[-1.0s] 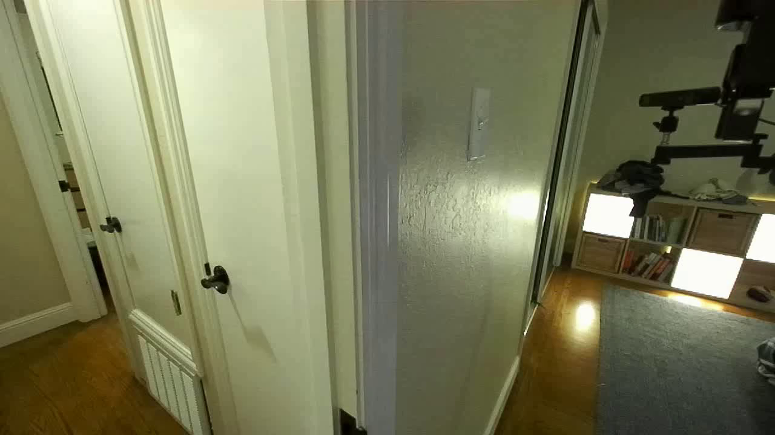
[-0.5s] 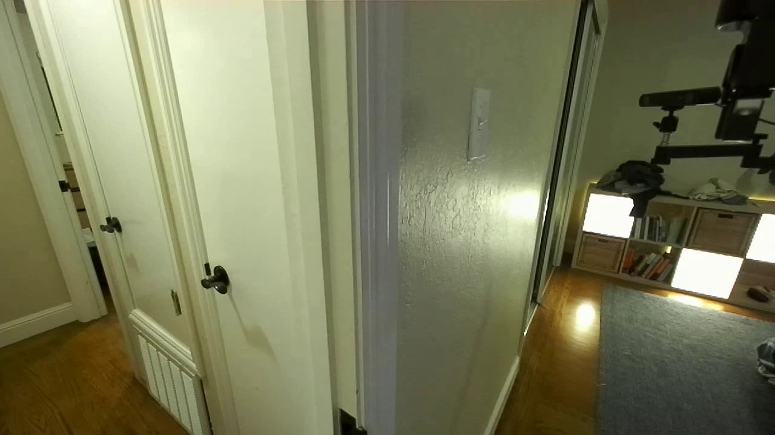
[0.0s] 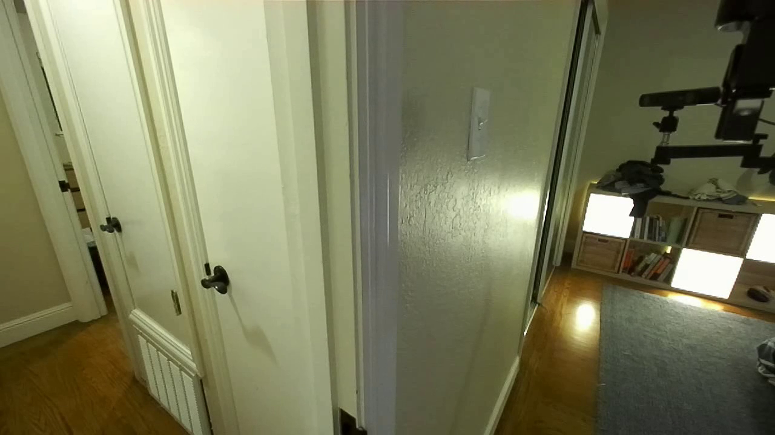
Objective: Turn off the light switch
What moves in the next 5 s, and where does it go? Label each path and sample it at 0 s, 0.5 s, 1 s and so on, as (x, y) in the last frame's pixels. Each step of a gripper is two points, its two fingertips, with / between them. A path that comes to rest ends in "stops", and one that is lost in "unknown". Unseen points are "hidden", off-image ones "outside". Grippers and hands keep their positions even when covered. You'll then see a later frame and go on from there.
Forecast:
gripper: (725, 139)/(734, 142) (724, 139)/(732, 142) (664, 138)/(662, 142) (589, 142)/(577, 148) (582, 142)/(569, 148) (552, 135)/(536, 141) (522, 119)/(510, 122) (493, 115)/(491, 115) (486, 118)/(485, 118) (485, 129)/(484, 129) (509, 141)/(509, 141)

